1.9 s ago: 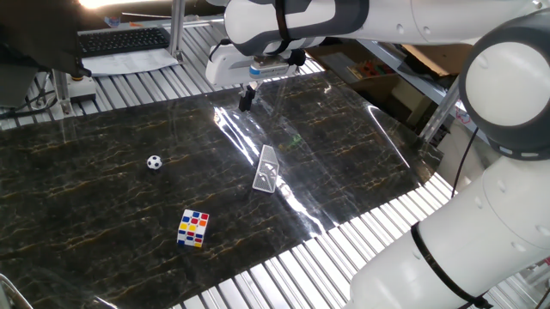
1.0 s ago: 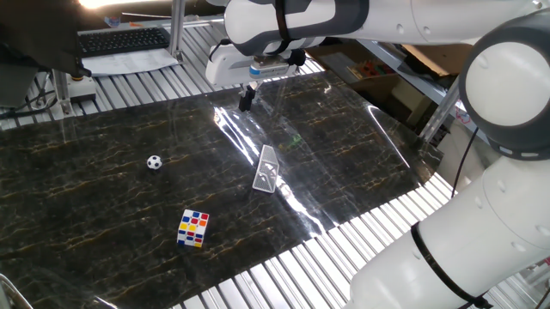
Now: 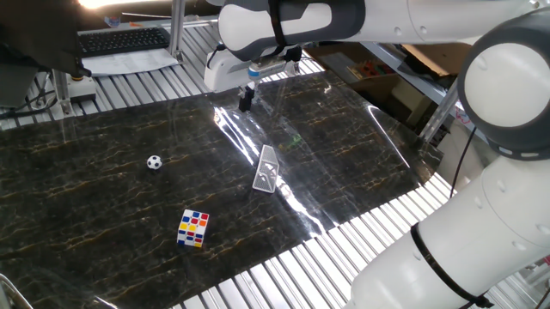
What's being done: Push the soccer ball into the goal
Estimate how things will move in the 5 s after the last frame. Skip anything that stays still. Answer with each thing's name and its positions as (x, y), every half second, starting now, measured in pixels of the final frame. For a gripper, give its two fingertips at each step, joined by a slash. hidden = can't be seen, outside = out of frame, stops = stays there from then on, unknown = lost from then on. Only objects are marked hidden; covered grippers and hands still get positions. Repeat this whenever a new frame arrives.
gripper: (244, 111)/(244, 111) (241, 115)/(241, 115) (240, 116)/(240, 116) (239, 116)/(239, 116) (239, 116)/(239, 116) (238, 118)/(238, 118) (238, 119)/(238, 119) (237, 120)/(237, 120) (237, 121)/(237, 121) (233, 124)/(233, 124) (229, 131)/(229, 131)

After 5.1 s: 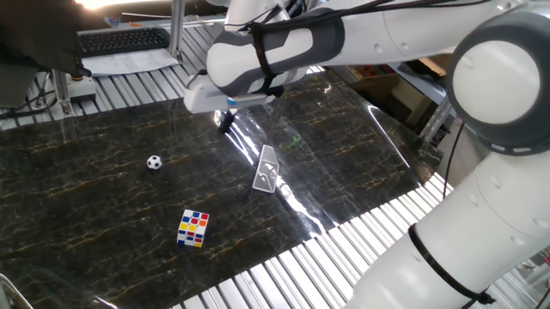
gripper: (222, 133)/(222, 133) (218, 143)/(218, 143) (219, 146)/(219, 146) (218, 142)/(218, 142) (212, 142)/(212, 142) (205, 147)/(205, 147) (204, 148)/(204, 148) (205, 148)/(205, 148) (203, 148)/(203, 148) (194, 150)/(194, 150) (168, 146)/(168, 146)

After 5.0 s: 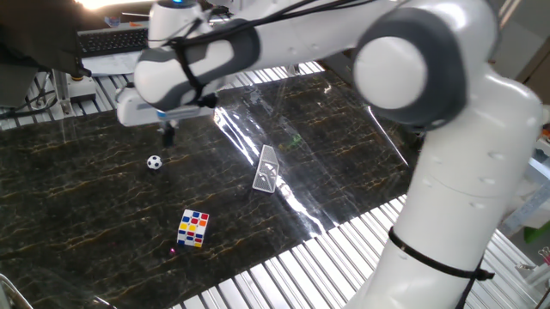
gripper: (168, 146)/(168, 146) (149, 141)/(149, 141) (149, 141)/(149, 141) (150, 142)/(150, 142) (140, 144)/(140, 144) (135, 148)/(135, 148) (133, 149)/(133, 149) (132, 152)/(132, 152) (135, 153)/(135, 153) (138, 159)/(138, 159) (145, 161)/(145, 161)

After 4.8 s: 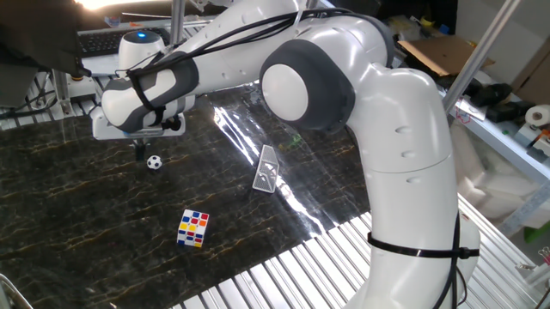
small black and white soccer ball: (154, 162) (164, 163) (181, 160) (197, 161) (212, 162) (219, 163) (222, 165) stops
gripper: (140, 160)/(140, 160) (146, 163)/(146, 163) (147, 165)/(147, 165) (146, 164)/(146, 164) (153, 158)/(153, 158) (173, 148)/(173, 148) (183, 148)/(183, 148) (183, 148)/(183, 148) (183, 148)/(183, 148) (192, 150)/(192, 150) (210, 157)/(210, 157)

